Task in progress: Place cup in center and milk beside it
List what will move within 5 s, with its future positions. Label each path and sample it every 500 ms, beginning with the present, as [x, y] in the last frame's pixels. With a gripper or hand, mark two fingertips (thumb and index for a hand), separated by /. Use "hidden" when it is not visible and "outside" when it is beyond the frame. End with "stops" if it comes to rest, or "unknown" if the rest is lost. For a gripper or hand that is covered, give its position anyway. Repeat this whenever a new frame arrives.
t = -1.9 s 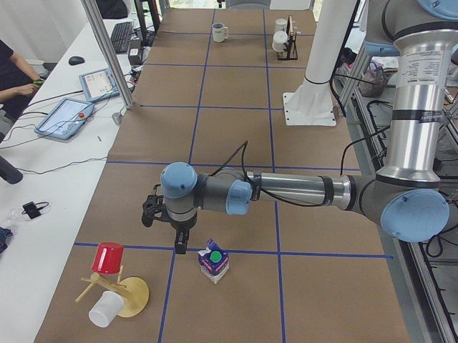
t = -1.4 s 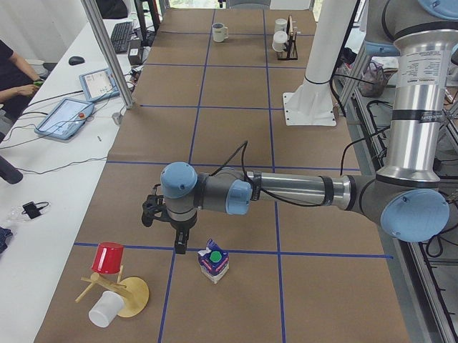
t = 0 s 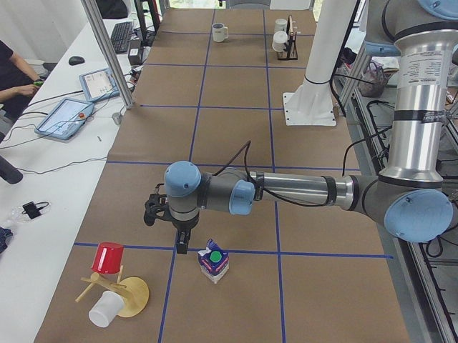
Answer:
white mug: [219, 32] [219, 32] [219, 32] [219, 32] [219, 32] [219, 32] [219, 32] [219, 32] [212, 27] [204, 33] [199, 51]
robot's right gripper: [222, 11]/[224, 6] [220, 11]/[223, 6] [217, 18]/[219, 13] [217, 25]/[219, 20] [218, 29]/[219, 24] [217, 31]/[219, 26] [220, 32]/[221, 28] [221, 32]/[221, 32] [214, 27]/[214, 27] [198, 25]/[198, 25] [193, 44]/[193, 44]

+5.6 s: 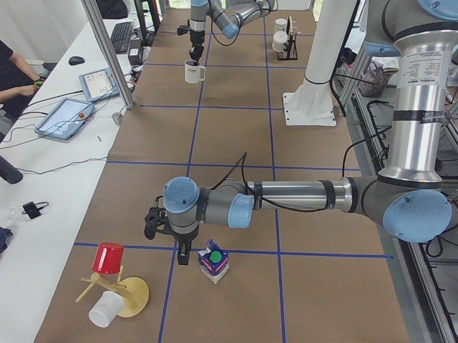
white mug: [193, 72] [194, 84] [196, 93] stops
robot's left gripper: [185, 259]/[189, 233] [185, 260]/[189, 233] [185, 260]/[189, 233] [185, 260]/[189, 233] [183, 259]/[187, 232] [180, 243]/[186, 217] [187, 247]/[202, 224] [192, 250]/[211, 230] [196, 255]/[216, 237] [197, 259]/[217, 240] [197, 265]/[217, 245]
robot's right gripper: [198, 69]/[198, 69] [198, 83]/[198, 83] [200, 88]/[200, 88] [202, 90]/[203, 90] [201, 89]/[205, 84] [196, 72]/[203, 67] [195, 48]/[201, 44] [199, 35]/[204, 31] [206, 34]/[210, 29] [209, 35]/[213, 30] [210, 35]/[213, 30]

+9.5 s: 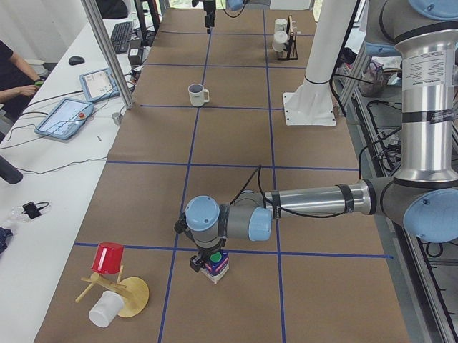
blue and white milk carton with green cap: [214, 262] [214, 262] [198, 232] [187, 184] [189, 136] [200, 105] [198, 101] stops
robot's left gripper: [203, 266]/[221, 247] [204, 263]/[217, 249] [191, 238]/[201, 226] [174, 179]/[181, 169] [188, 124]/[190, 116] [198, 100]/[197, 94] [196, 95]/[195, 89] [195, 95]/[194, 89] [195, 92]/[194, 78] [194, 105]/[195, 90] [189, 152]/[193, 134]
robot's right gripper: [210, 37]/[214, 31] [211, 37]/[214, 31] [211, 37]/[214, 31] [211, 37]/[214, 31] [211, 37]/[214, 32] [211, 37]/[214, 32] [211, 37]/[214, 32] [211, 37]/[214, 32] [211, 38]/[214, 32] [212, 38]/[215, 32] [207, 27]/[210, 21]

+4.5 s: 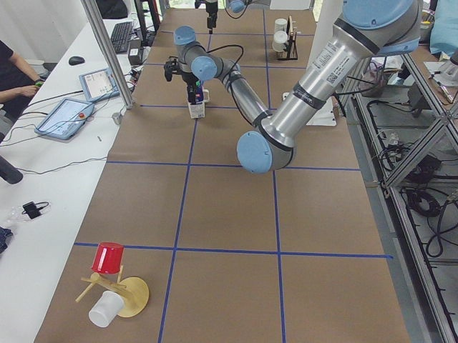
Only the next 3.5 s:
human hand on the right: [38, 83]/[43, 84] [38, 83]/[43, 84] [38, 83]/[43, 84] [37, 83]/[42, 83] [35, 83]/[41, 83] [32, 81]/[38, 81] [26, 73]/[30, 74] [21, 65]/[23, 68]
robot's left gripper: [194, 105]/[195, 90] [189, 152]/[193, 134] [194, 230]/[198, 208] [205, 259]/[208, 234] [200, 253]/[203, 229] [202, 243]/[205, 218] [206, 241]/[207, 217] [207, 244]/[208, 219]
robot's right gripper: [212, 38]/[215, 32] [207, 27]/[210, 21] [216, 23]/[217, 19] [219, 23]/[221, 18] [220, 20]/[222, 15] [221, 20]/[224, 15] stops

